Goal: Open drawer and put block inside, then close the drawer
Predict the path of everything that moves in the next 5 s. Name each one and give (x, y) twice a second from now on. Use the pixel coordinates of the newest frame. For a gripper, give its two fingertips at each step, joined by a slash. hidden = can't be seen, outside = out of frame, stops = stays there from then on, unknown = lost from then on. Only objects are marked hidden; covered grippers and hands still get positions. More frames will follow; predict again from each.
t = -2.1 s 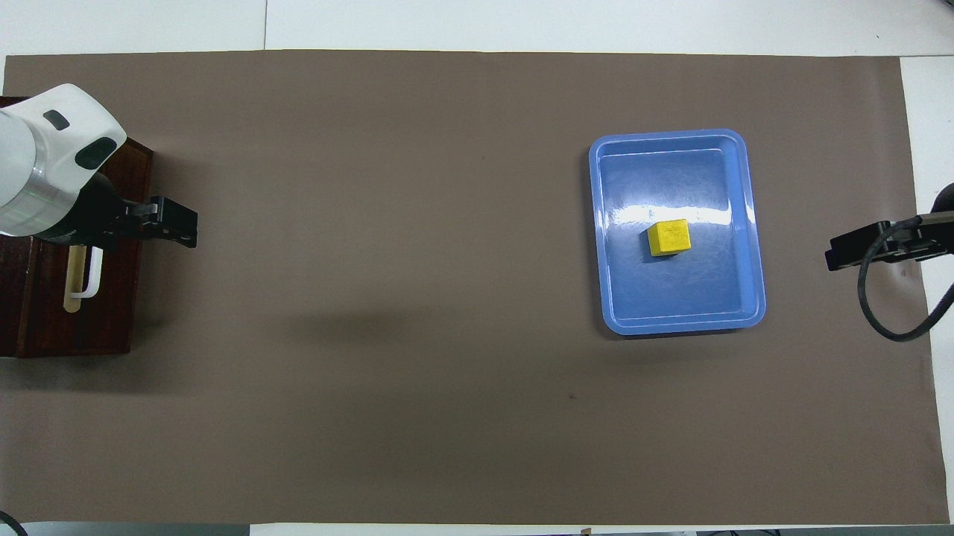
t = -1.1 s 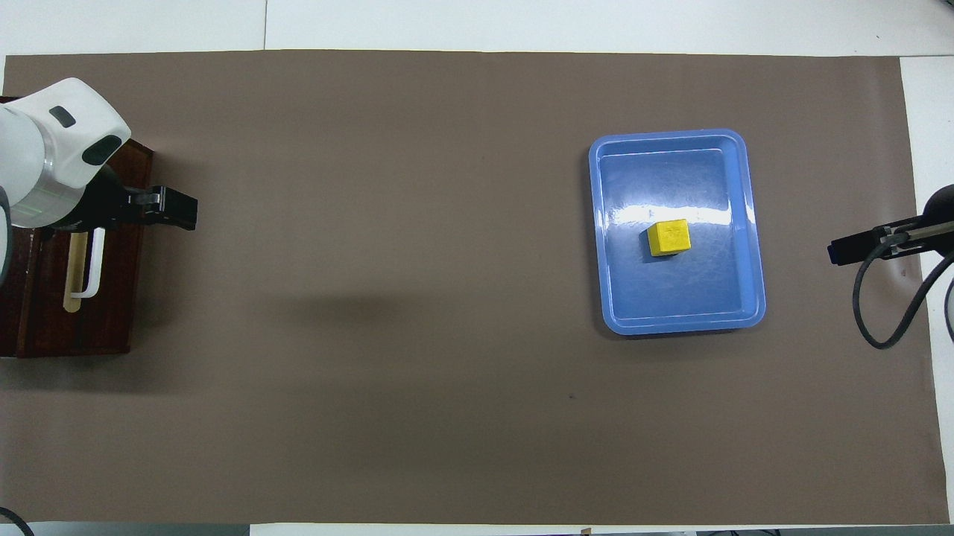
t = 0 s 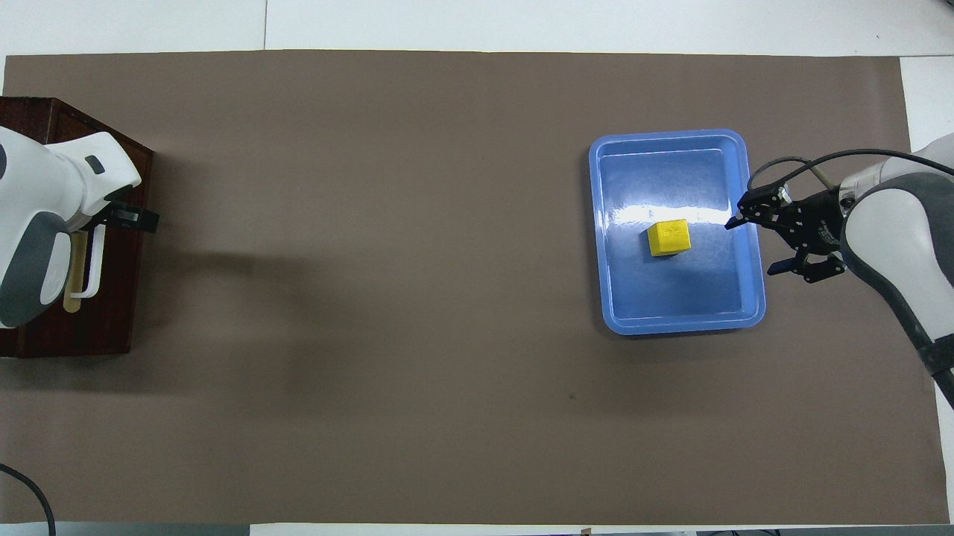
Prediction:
yellow block: (669, 237) (669, 237) (669, 237) (669, 237) (669, 237) (669, 237) (668, 230) (668, 212) (582, 210) (488, 224) (463, 226)
wooden drawer with white handle: (24, 235) (24, 235) (30, 235) (68, 235) (116, 235) stops
robot's left gripper: (143, 218)/(74, 203) (157, 225)/(90, 211) (165, 225)/(99, 213) (230, 218)/(166, 212) (282, 222)/(220, 220) (283, 221)/(218, 223) (283, 201)/(216, 231) (343, 228)/(305, 299) (351, 206)/(347, 273) (401, 202)/(408, 264) (441, 210)/(447, 271)
robot's right gripper: (768, 267)/(729, 225) (716, 260)/(694, 210) (701, 252)/(682, 202) (691, 261)/(674, 212) (689, 264)/(672, 215) (685, 261)/(670, 216) (678, 252)/(669, 223) (678, 226)/(668, 195) (595, 227)/(584, 193) (501, 242)/(492, 206) (469, 247)/(463, 209)

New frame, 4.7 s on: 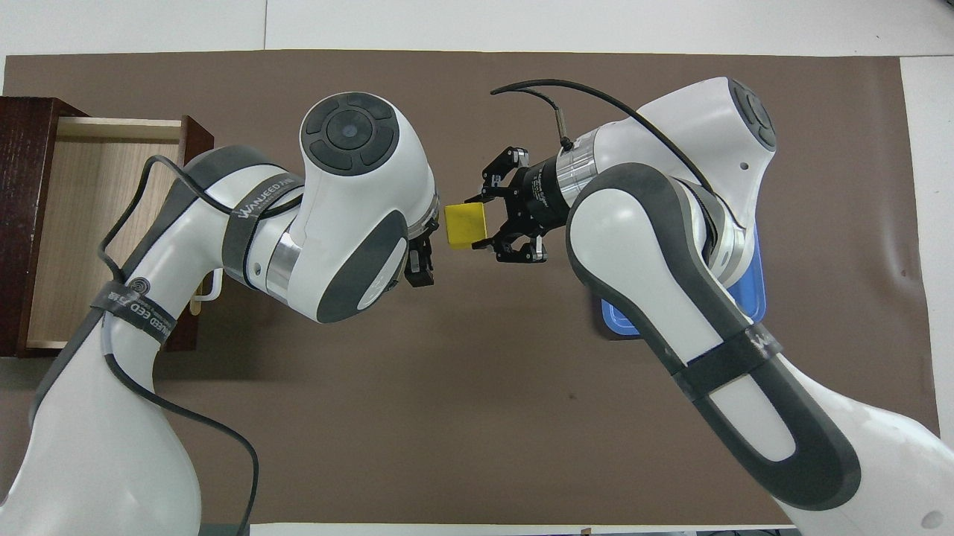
yellow block: (467, 223) (460, 228) (459, 228) (458, 229) (434, 226) (277, 206) (145, 199) (138, 222) (134, 241) (144, 240) (136, 241)
robot's left gripper: (418, 201)/(426, 262) (450, 212)/(455, 274) (450, 214)/(454, 258) (449, 215)/(454, 251) (432, 210)/(436, 246) (243, 172)/(238, 212) (150, 179)/(146, 217) (124, 198)/(120, 234) (137, 224)/(133, 258) (136, 192)/(129, 254) (224, 193)/(215, 254)
robot's right gripper: (478, 244)/(471, 207) (469, 247)/(463, 210) (469, 250)/(463, 213) (469, 250)/(463, 213) (486, 249)/(479, 185) (511, 232)/(506, 169) (619, 230)/(596, 166) (715, 241)/(664, 192) (831, 228)/(759, 213) (917, 204)/(835, 219) (942, 224)/(857, 237)

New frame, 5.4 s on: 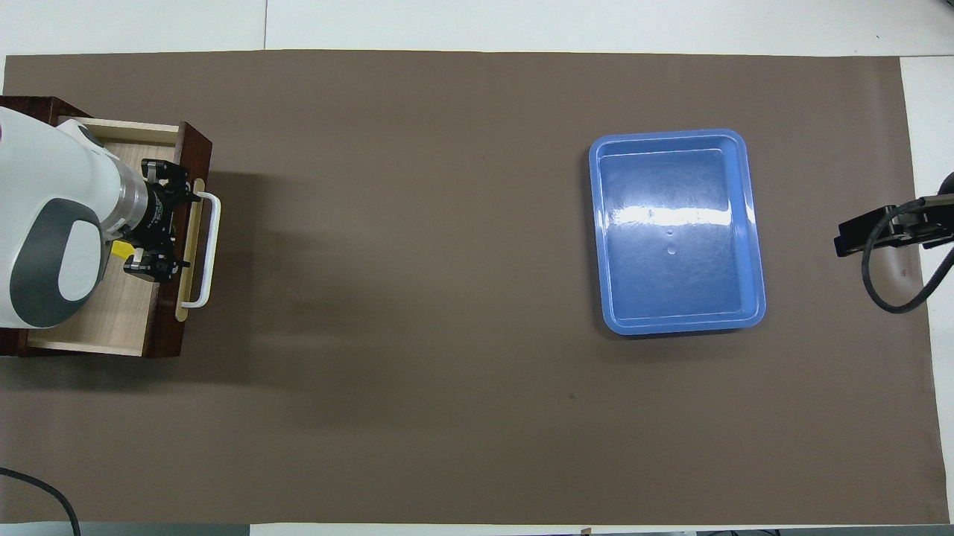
yellow block: (127, 243) (92, 240) (72, 238) hidden hidden hidden hidden hidden hidden hidden hidden
wooden drawer with white handle: (113, 238) (91, 237) (55, 236) (25, 235) stops
robot's left gripper: (193, 197)/(185, 257) (164, 192)/(156, 253) (129, 192)/(117, 253) (88, 200)/(73, 260) (88, 202)/(71, 261) (107, 199)/(83, 258) (157, 221)/(104, 273) (184, 259)/(109, 283) (193, 242)/(116, 255) (199, 273)/(123, 276) (200, 263)/(125, 267)

